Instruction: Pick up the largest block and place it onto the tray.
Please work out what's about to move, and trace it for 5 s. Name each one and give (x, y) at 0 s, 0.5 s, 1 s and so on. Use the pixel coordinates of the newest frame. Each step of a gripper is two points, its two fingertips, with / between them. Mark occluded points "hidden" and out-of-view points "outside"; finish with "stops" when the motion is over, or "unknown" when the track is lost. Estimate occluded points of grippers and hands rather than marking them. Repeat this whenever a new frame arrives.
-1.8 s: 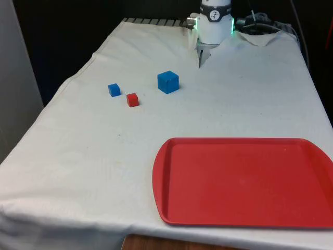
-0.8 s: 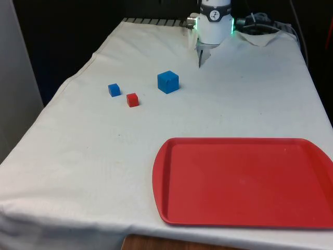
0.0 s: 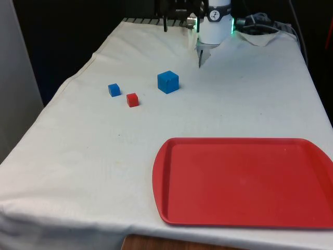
large blue block: (168, 82) (168, 82) (168, 82) (168, 82) (168, 82) (168, 82) (167, 82) (168, 78) (167, 73) (167, 70) (168, 68)
black two-finger gripper: (165, 31)/(198, 32) (164, 43)/(196, 44) (163, 53)/(194, 53) (162, 63)/(192, 62) (158, 70)/(186, 70) (153, 76)/(178, 75) (155, 78)/(173, 74) (156, 74)/(174, 70) (154, 69)/(174, 65) (154, 66)/(174, 62) (153, 63)/(175, 60)

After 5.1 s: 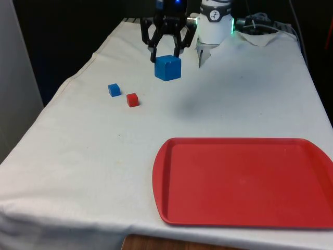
large blue block: (168, 68) (169, 73) (169, 80) (171, 95) (174, 108) (181, 118) (199, 136) (215, 155) (219, 159) (223, 163) (226, 166)
black two-finger gripper: (153, 63)/(175, 59) (153, 66)/(177, 64) (153, 73)/(179, 71) (154, 88)/(181, 85) (157, 102)/(184, 97) (164, 113)/(191, 107) (181, 131)/(208, 125) (198, 150)/(223, 143) (200, 153)/(230, 147) (202, 156)/(236, 151) (204, 155)/(242, 151)

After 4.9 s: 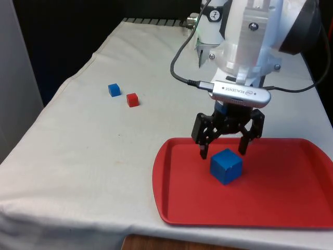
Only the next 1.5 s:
black two-finger gripper: (203, 158)/(241, 154) (205, 143)/(246, 139) (207, 129)/(249, 126) (207, 124)/(249, 120)

